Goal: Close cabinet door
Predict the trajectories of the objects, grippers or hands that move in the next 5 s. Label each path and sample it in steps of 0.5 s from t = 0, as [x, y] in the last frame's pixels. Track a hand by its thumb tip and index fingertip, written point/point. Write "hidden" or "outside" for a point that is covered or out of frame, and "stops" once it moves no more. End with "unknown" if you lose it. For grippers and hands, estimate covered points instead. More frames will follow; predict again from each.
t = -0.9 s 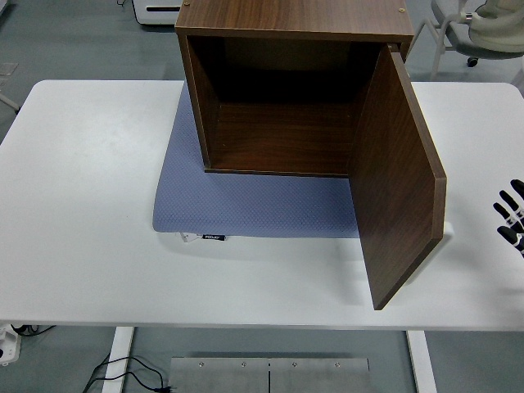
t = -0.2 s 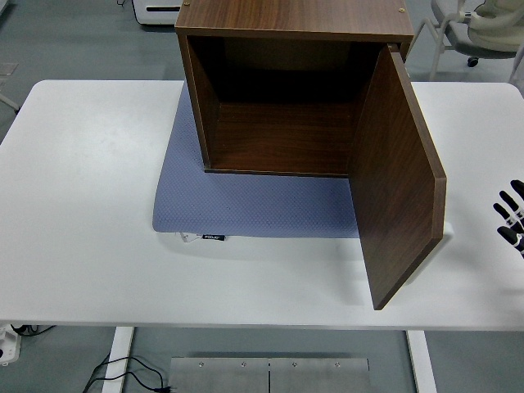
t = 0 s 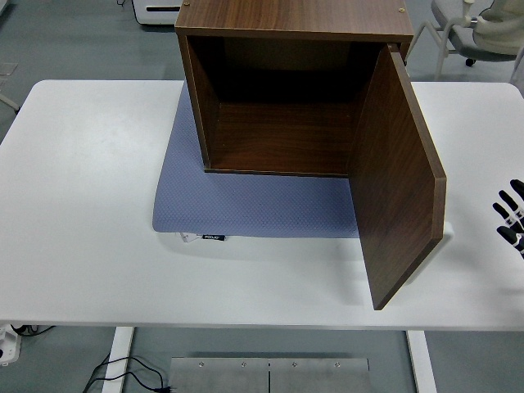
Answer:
brown wooden cabinet door: [395, 172] [395, 172] [395, 172] [395, 172] [395, 172] [373, 172] [342, 164] [315, 149] [303, 137] [297, 128] [293, 116]
black and white robot hand: [498, 229]/[494, 205] [499, 228]/[494, 202] [500, 227]/[495, 201] [485, 225]/[479, 198] [428, 249]/[426, 207] [394, 246]/[388, 206] [352, 249]/[342, 195] [322, 234]/[316, 184] [300, 226]/[300, 181] [281, 220]/[288, 182] [268, 214]/[275, 178]

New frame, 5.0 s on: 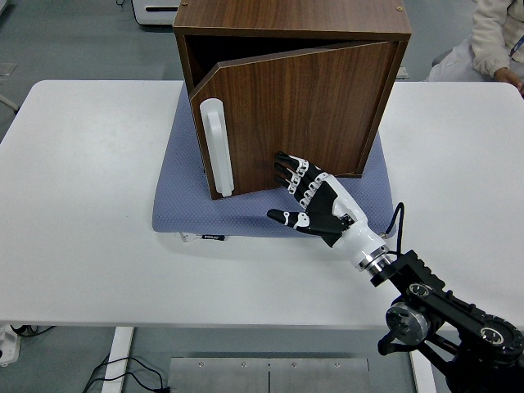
brown wooden cabinet door: [293, 116] [293, 115] [293, 108] stops
black and white robot hand: [268, 214]/[275, 178] [257, 208]/[264, 170] [278, 177]/[282, 149] [301, 152]/[300, 135] [302, 157]/[304, 138] [302, 151]/[305, 135] [309, 151]/[312, 136] [317, 168]/[322, 143] [343, 191]/[347, 154] [381, 212]/[383, 176] [422, 204]/[426, 173]

